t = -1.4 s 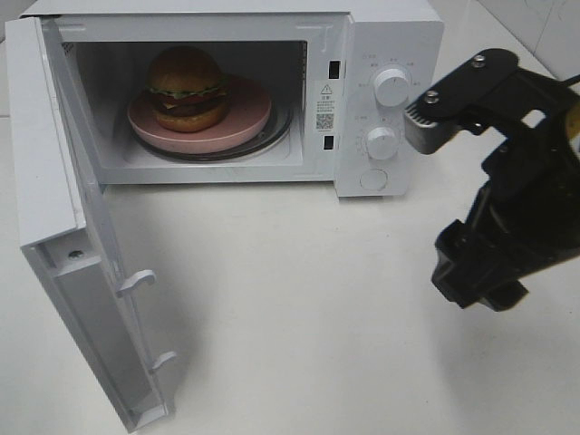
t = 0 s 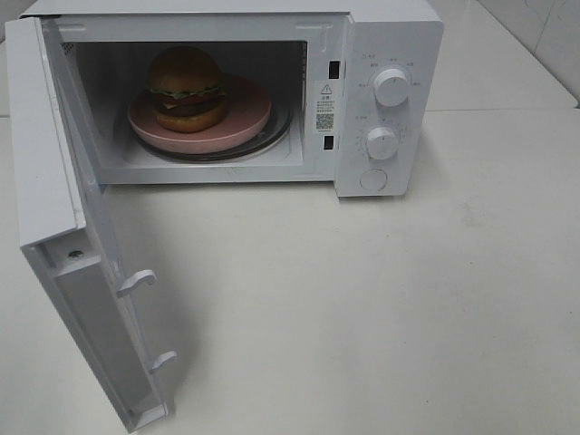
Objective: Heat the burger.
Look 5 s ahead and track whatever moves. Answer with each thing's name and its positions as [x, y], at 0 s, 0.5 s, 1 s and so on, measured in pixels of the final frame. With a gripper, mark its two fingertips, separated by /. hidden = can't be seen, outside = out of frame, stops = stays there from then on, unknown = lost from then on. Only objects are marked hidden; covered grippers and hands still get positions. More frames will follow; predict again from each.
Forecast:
white microwave door: [80, 216] [80, 216] [80, 216] [80, 216] [80, 216] [80, 216] [80, 216] [80, 216] [80, 216] [80, 216] [110, 201]

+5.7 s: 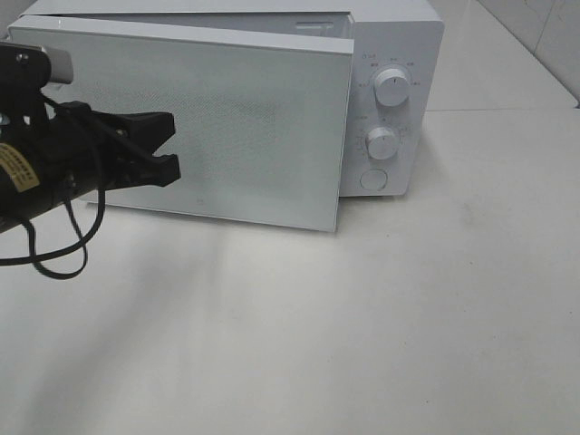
white microwave door: [197, 125] [194, 118] [193, 114] stops
left gripper: [170, 120]/[173, 128] [248, 93]/[250, 101] [289, 80]/[291, 88] [330, 67]/[332, 74] [319, 86]/[322, 93] [320, 123]/[324, 130] [257, 124]/[261, 130] [121, 94]/[125, 102] [11, 63]/[15, 71] outside outside

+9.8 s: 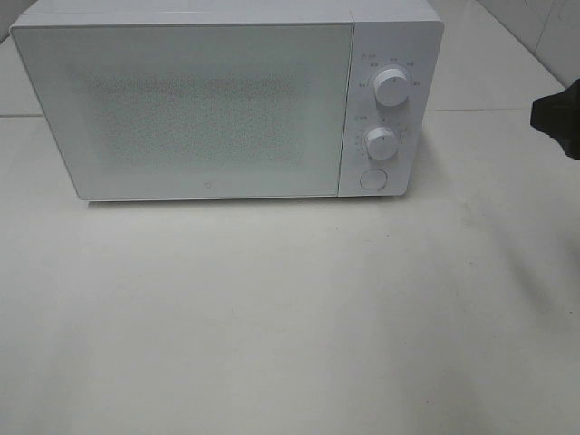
right gripper: [534, 112]/[576, 89] [498, 111]/[546, 105] [540, 130]/[578, 136] [509, 167]/[578, 156] [436, 153]/[509, 152] [377, 150]/[449, 151] [365, 142]/[433, 144] [353, 137]/[419, 139] [350, 134]/[413, 136] [345, 135]/[408, 136] [344, 139]/[406, 140]

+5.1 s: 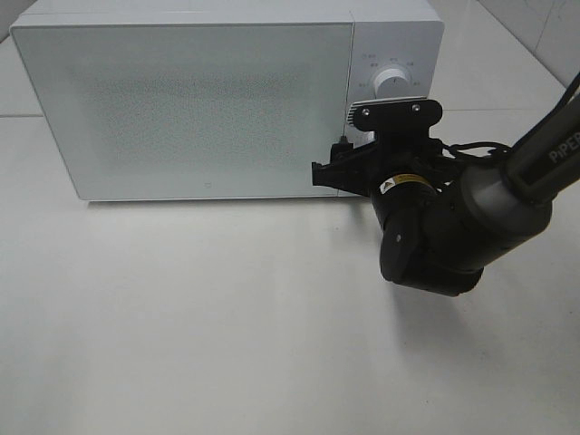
right gripper: [343, 140]/[406, 141] [363, 140]/[397, 141] [367, 137]/[395, 145] [371, 134]/[391, 149] [377, 131]/[385, 153] [382, 129]/[380, 157] [384, 124]/[381, 165] [386, 120]/[382, 173] [381, 122]/[377, 181] [350, 150]/[348, 187] [354, 218]/[366, 203]

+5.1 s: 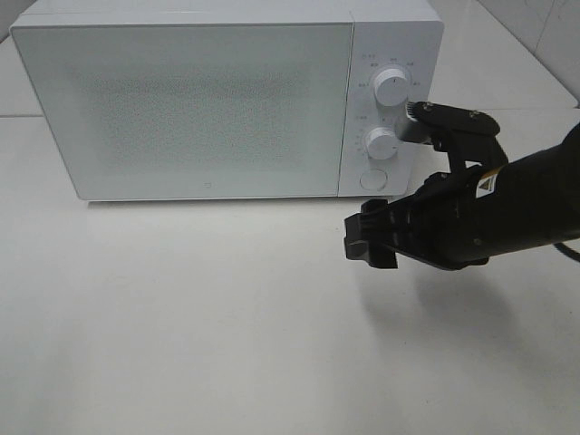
right gripper: [356, 234]/[372, 207] [398, 247]/[422, 199] [465, 267]/[518, 210] outside outside outside outside outside outside outside outside

